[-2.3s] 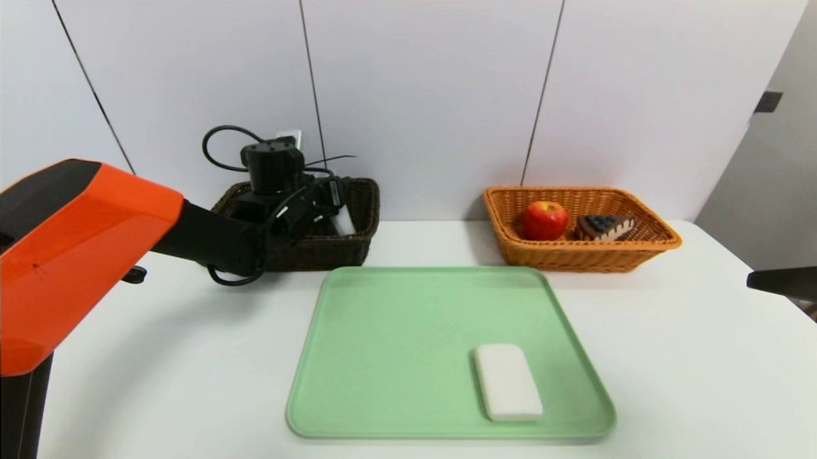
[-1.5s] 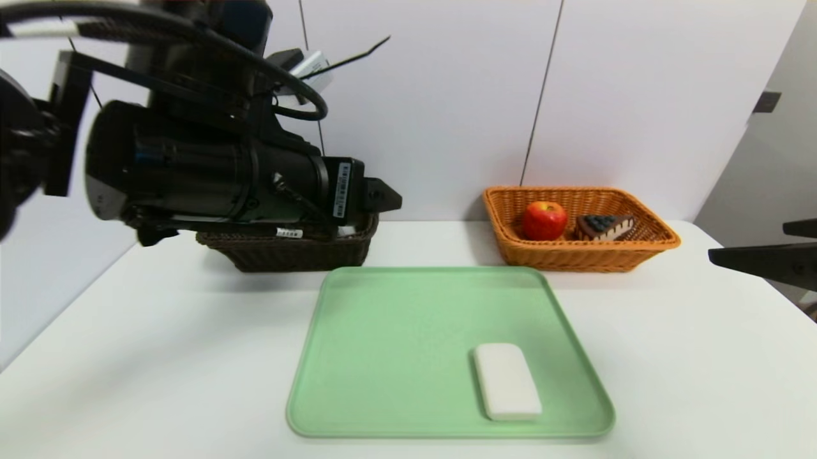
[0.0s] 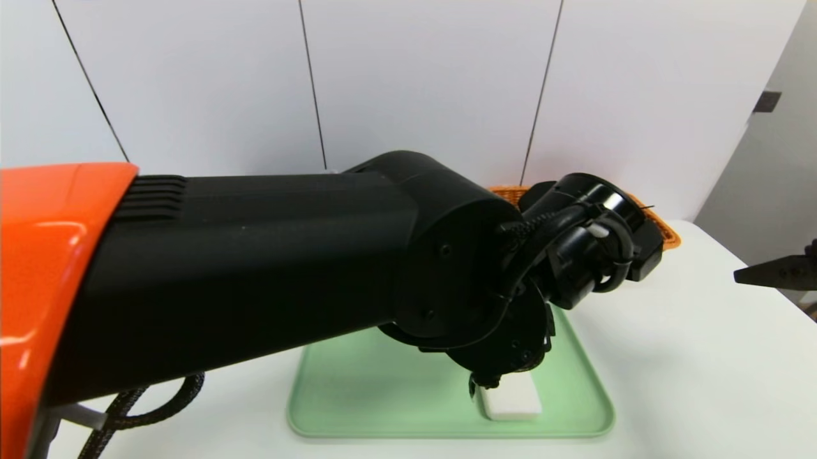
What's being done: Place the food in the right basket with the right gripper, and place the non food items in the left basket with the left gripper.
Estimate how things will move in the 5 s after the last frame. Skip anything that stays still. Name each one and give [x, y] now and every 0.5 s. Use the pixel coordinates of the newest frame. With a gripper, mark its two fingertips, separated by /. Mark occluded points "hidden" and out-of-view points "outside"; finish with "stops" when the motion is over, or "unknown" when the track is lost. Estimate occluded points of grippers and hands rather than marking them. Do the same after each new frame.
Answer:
white soap bar: [508, 381] hidden hidden hidden hidden hidden hidden hidden [366, 230] [272, 170] [251, 178]
robot's left gripper: [437, 321]/[522, 319] [460, 347]/[547, 349] [472, 360]/[556, 363] [467, 364]/[545, 368] [464, 365]/[541, 369] [468, 369]/[534, 373] [477, 371]/[521, 374] [463, 322]/[508, 322] [350, 209]/[390, 202] [246, 162]/[282, 146] [196, 172]/[227, 159]
robot's right gripper: [752, 282]/outside [755, 290]/outside [758, 292]/outside [761, 291]/outside [761, 290]/outside [761, 288]/outside [767, 287]/outside [775, 292]/outside [779, 297]/outside [778, 305]/outside [784, 310]/outside

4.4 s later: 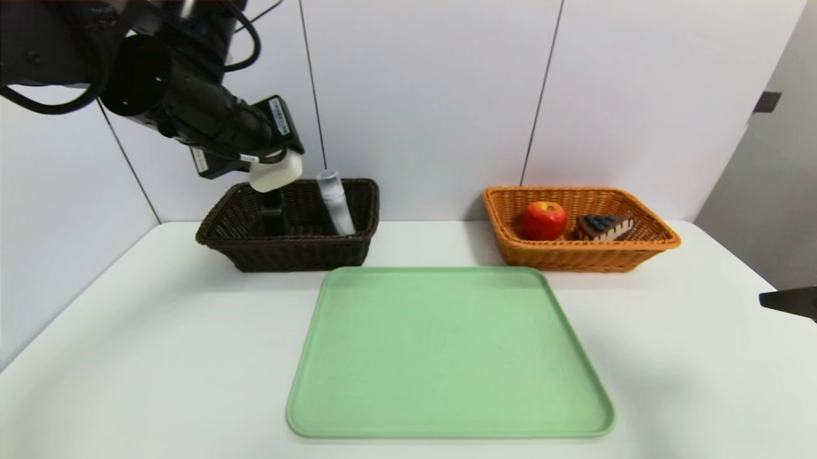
white soap bar: [276, 168] [255, 176] [235, 184] [217, 192] [232, 196] [243, 208] [270, 224] stops
white bottle with clear cap: [337, 207] [337, 207] [337, 207] [337, 207] [337, 207] [337, 207] [356, 207] [347, 207] stops
black bottle with green label: [272, 213] [272, 213] [272, 213] [272, 213] [272, 213] [274, 212] [309, 226] stops
robot's left gripper: [263, 165]/[300, 150] [202, 170]/[234, 155] [197, 179]/[224, 170] [211, 194]/[235, 185] [224, 200]/[248, 191] [233, 203]/[259, 193] [236, 204]/[270, 192] [196, 141]/[242, 125] [20, 86]/[91, 54] outside outside
robot's right gripper: [778, 305]/outside [783, 308]/outside [788, 317]/outside [794, 316]/outside [796, 316]/outside [800, 316]/outside [806, 319]/outside [806, 279]/outside outside outside outside

